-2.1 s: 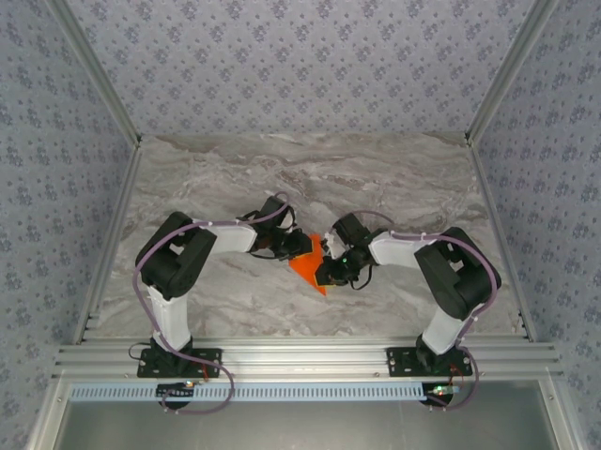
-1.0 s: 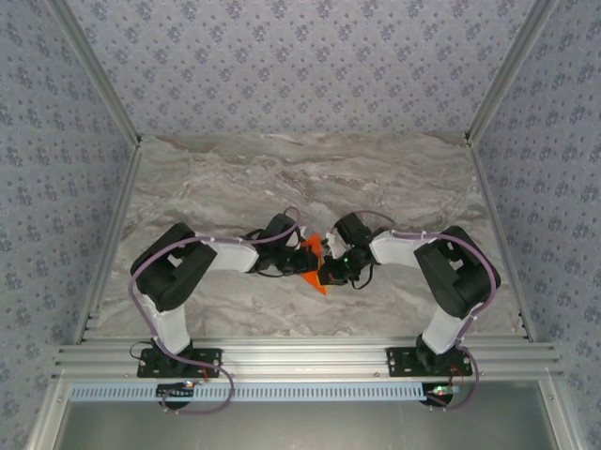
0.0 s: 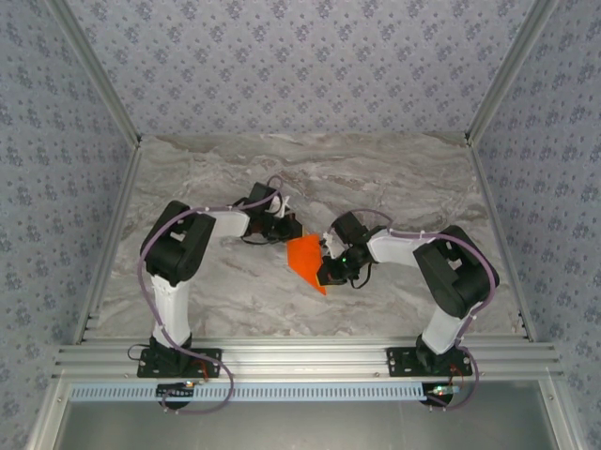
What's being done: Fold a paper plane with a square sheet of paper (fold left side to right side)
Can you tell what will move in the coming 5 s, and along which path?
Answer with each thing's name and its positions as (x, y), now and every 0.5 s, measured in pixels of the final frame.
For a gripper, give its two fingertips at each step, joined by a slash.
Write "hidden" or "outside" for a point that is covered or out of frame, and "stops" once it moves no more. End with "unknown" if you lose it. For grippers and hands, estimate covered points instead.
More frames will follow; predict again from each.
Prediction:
orange folded paper: (307, 259) (307, 257) (308, 254) (311, 246) (314, 238) (317, 229) (320, 215) (323, 209) (328, 227) (326, 247) (322, 260)
robot's left gripper: (302, 235)/(302, 235) (282, 215)/(286, 213) (287, 246)/(296, 243) (299, 250)/(309, 246) (311, 241)/(312, 241) (316, 205)/(316, 205) (320, 188)/(320, 188) (319, 190)/(320, 189) (262, 202)/(278, 198) (226, 226)/(246, 221) (226, 233)/(246, 225)
robot's right gripper: (320, 286)/(320, 286) (318, 285)/(319, 285) (315, 253)/(332, 250) (335, 252)/(354, 250) (342, 252)/(364, 256) (335, 244)/(347, 250) (319, 231)/(324, 237) (321, 225)/(321, 226) (330, 238)/(331, 238) (341, 255)/(341, 254) (318, 292)/(331, 267)

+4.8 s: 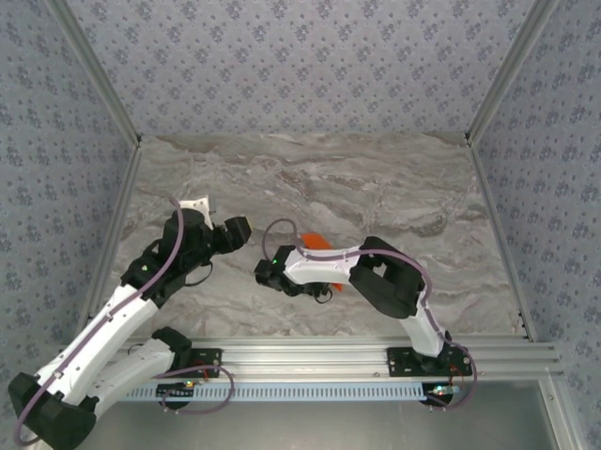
orange folded paper: (322, 259) (321, 263) (321, 263) (318, 262) (315, 260) (316, 263) (316, 264) (316, 267) (311, 265) stops
robot's left gripper: (224, 228)/(245, 222) (255, 250)/(273, 241) (298, 252)/(313, 245) (311, 248)/(312, 247) (308, 241)/(308, 241) (309, 245)/(309, 245) (305, 245)/(308, 244) (275, 239)/(291, 242) (301, 277)/(319, 287) (308, 276)/(327, 287) (305, 279)/(319, 289)
robot's right gripper: (331, 277)/(336, 263) (309, 278)/(335, 256) (339, 252)/(361, 251) (345, 252)/(362, 253) (334, 249)/(343, 251) (322, 248)/(326, 249) (325, 251)/(325, 251) (329, 253)/(329, 253) (320, 250)/(320, 250) stops

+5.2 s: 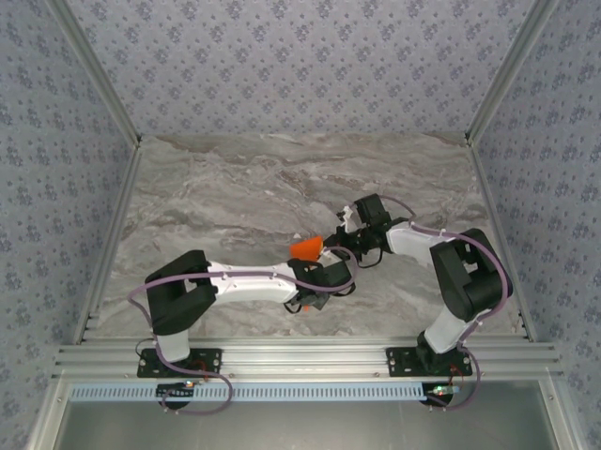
robot's left gripper: (306, 280)/(317, 288) (308, 282)/(314, 286) (310, 283)/(314, 286) (310, 283)/(318, 289) (307, 293)/(316, 299) (307, 295)/(311, 297) (306, 299)/(309, 301) (305, 301)/(311, 304) (303, 289)/(313, 294) (310, 283)/(318, 287) (310, 284)/(313, 286)

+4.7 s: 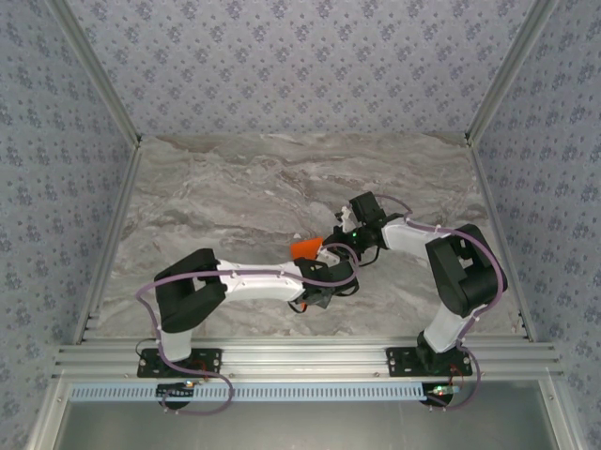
robot's left gripper: (309, 284)/(314, 286) (311, 284)/(314, 286) (310, 281)/(312, 282) (311, 283)/(313, 283) (312, 279)/(313, 279) (315, 279)/(316, 278) (315, 279)/(315, 279) (313, 279)/(316, 278) (305, 274)/(314, 270) (294, 263)/(302, 258) (303, 263)/(308, 259)
robot's right gripper: (320, 255)/(320, 255) (319, 254)/(321, 255) (337, 229)/(349, 236) (335, 253)/(346, 257) (320, 261)/(331, 264) (315, 261)/(325, 264) (311, 259)/(321, 262) stops

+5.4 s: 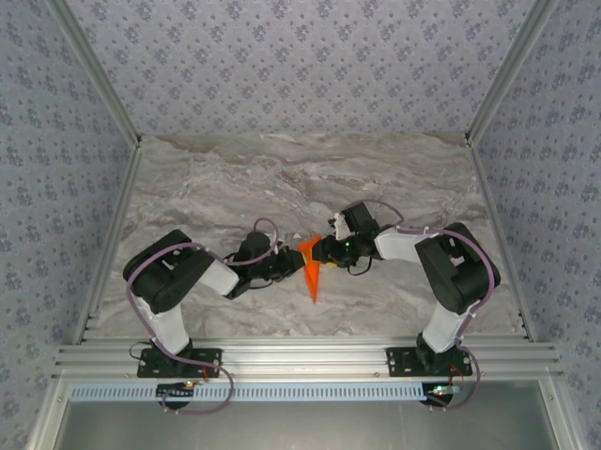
robot's right gripper: (311, 259)/(320, 262) (313, 250)/(324, 255) (309, 250)/(319, 255) (306, 251)/(318, 256) (307, 253)/(318, 257) (313, 246)/(322, 249) (309, 242)/(312, 243) (313, 248)/(316, 249) stops

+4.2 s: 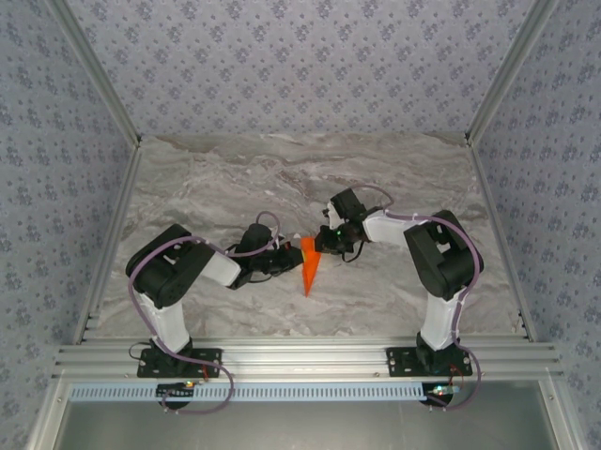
robot's left gripper: (305, 258)/(305, 258) (298, 251)/(303, 249) (313, 266)/(318, 264) (317, 272)/(323, 269) (314, 275)/(320, 273) stops
robot's right gripper: (317, 251)/(318, 251) (316, 251)/(318, 251) (317, 251)/(318, 251) (317, 251)/(318, 251) (317, 251)/(318, 251) (317, 250)/(318, 251) (320, 257)/(320, 257) (311, 260)/(311, 260) (313, 259)/(313, 259) (316, 252)/(316, 252) (322, 234)/(322, 234)

